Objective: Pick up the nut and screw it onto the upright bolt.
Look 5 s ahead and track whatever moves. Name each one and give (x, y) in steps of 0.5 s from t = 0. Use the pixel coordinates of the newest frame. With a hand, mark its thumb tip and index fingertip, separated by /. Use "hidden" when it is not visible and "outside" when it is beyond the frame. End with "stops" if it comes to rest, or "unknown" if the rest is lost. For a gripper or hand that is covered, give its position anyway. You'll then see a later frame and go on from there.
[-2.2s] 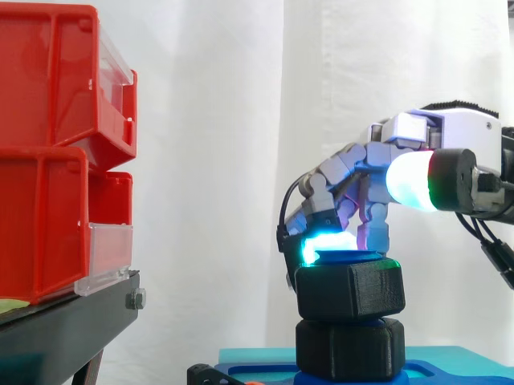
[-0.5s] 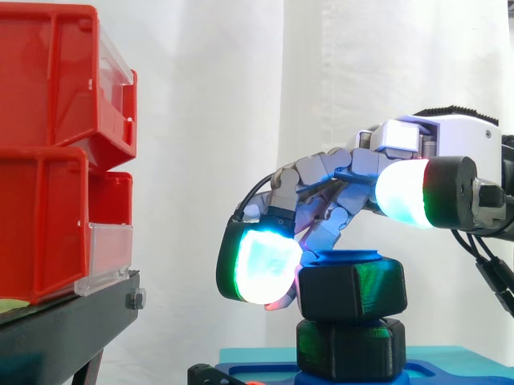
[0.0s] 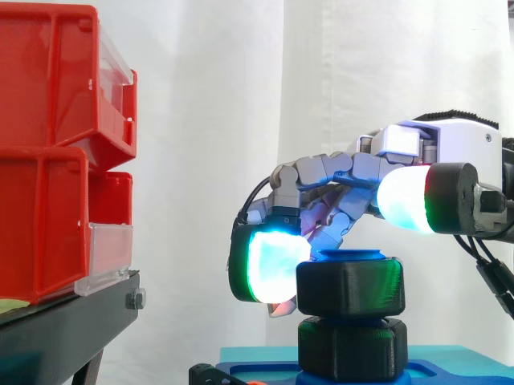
robot hand with glowing fingertips: (380, 196)/(275, 302) (381, 196)/(298, 302) (385, 196)/(320, 306) (373, 164)/(273, 269) (372, 165)/(245, 270) (380, 184)/(259, 294) (380, 191)/(279, 303) (378, 197)/(299, 310) (373, 185)/(292, 295) (367, 161)/(266, 266) (361, 138)/(240, 237)

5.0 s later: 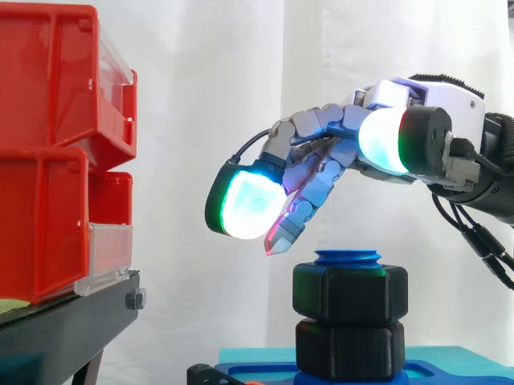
robot hand with glowing fingertips: (361, 138)/(240, 237) (366, 167)/(255, 270) (372, 196)/(269, 303) (374, 210)/(289, 311) (373, 207)/(301, 306) (370, 195)/(308, 297) (366, 155)/(280, 260) (358, 141)/(240, 254) (357, 166)/(237, 289) (361, 198)/(252, 328) (363, 212)/(269, 341)

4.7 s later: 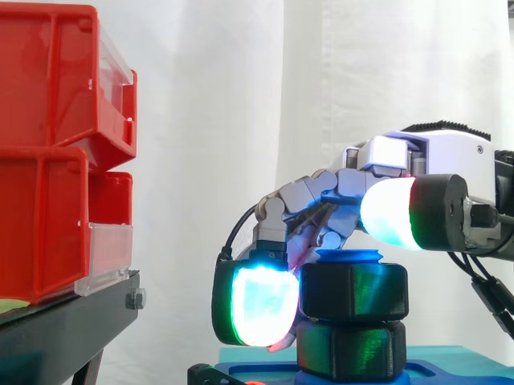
robot hand with glowing fingertips: (363, 210)/(259, 344) (363, 213)/(277, 339) (364, 216)/(294, 335) (364, 211)/(307, 325) (352, 146)/(281, 256) (347, 153)/(241, 263) (357, 182)/(240, 302) (366, 207)/(258, 322) (366, 214)/(276, 321) (366, 219)/(300, 328) (363, 201)/(306, 309)

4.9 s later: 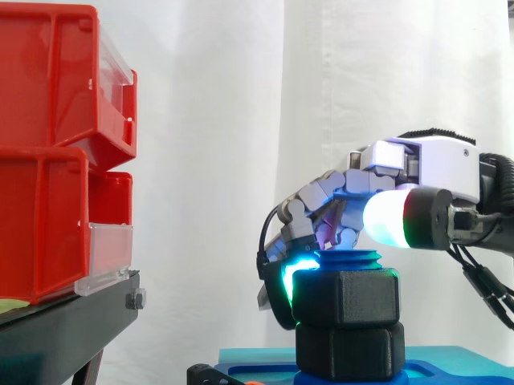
robot hand with glowing fingertips: (365, 217)/(312, 326) (351, 140)/(284, 245) (354, 165)/(225, 257) (364, 191)/(226, 284) (367, 204)/(255, 299) (368, 212)/(278, 309) (366, 214)/(296, 317) (363, 199)/(301, 308) (355, 162)/(284, 267) (353, 160)/(253, 259) (361, 191)/(251, 285)

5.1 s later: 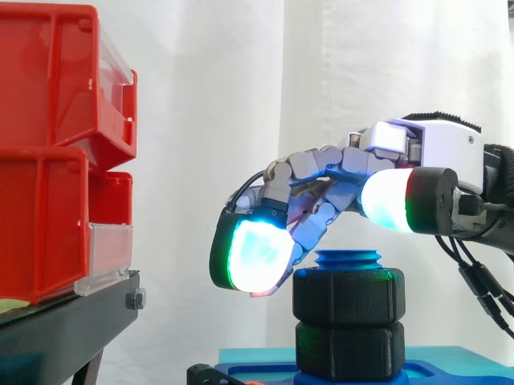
robot hand with glowing fingertips: (363, 197)/(252, 290) (370, 215)/(271, 310) (368, 214)/(290, 314) (367, 211)/(306, 316) (358, 177)/(281, 277) (348, 154)/(240, 251) (353, 187)/(228, 285) (360, 203)/(242, 301) (365, 210)/(256, 307) (365, 215)/(266, 311) (368, 220)/(275, 312)

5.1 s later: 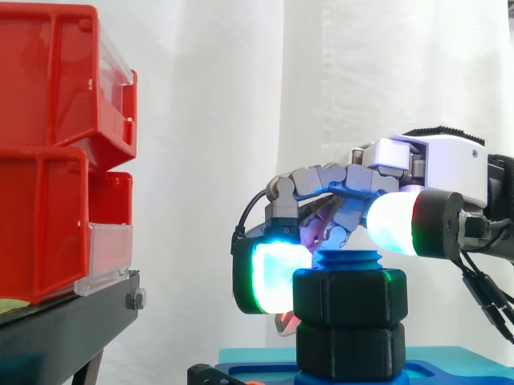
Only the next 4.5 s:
robot hand with glowing fingertips: (369, 221)/(277, 312) (368, 223)/(303, 326) (367, 223)/(309, 325) (362, 204)/(292, 304) (387, 167)/(302, 260) (450, 137)/(365, 215) (491, 143)/(422, 209) (504, 168)/(459, 224) (512, 187)/(489, 234) (512, 184)/(492, 231)

